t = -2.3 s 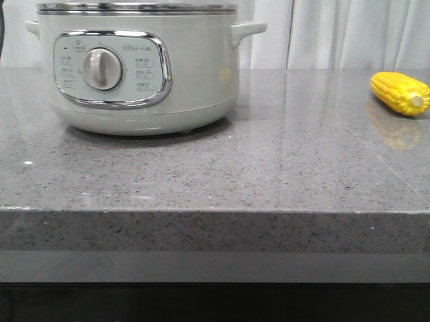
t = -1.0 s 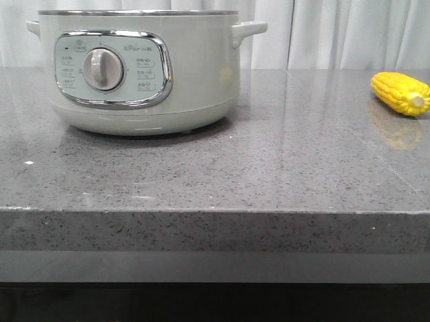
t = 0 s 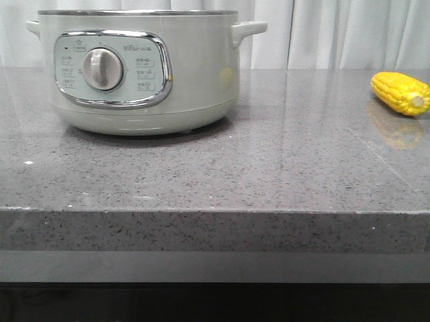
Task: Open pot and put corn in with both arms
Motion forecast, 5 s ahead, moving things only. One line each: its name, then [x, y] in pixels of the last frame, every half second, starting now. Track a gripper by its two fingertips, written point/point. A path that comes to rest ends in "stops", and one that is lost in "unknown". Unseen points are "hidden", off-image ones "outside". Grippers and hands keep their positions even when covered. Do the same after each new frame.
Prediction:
yellow corn cob: [400, 94] [400, 94] [399, 93] [385, 57] [363, 2] hidden [166, 2] [142, 13] hidden hidden hidden
robot's right gripper: outside [400, 43]/outside [381, 92]/[417, 94] [383, 86]/[411, 87] outside outside outside [147, 22]/[175, 27] [143, 16]/[177, 23] outside outside

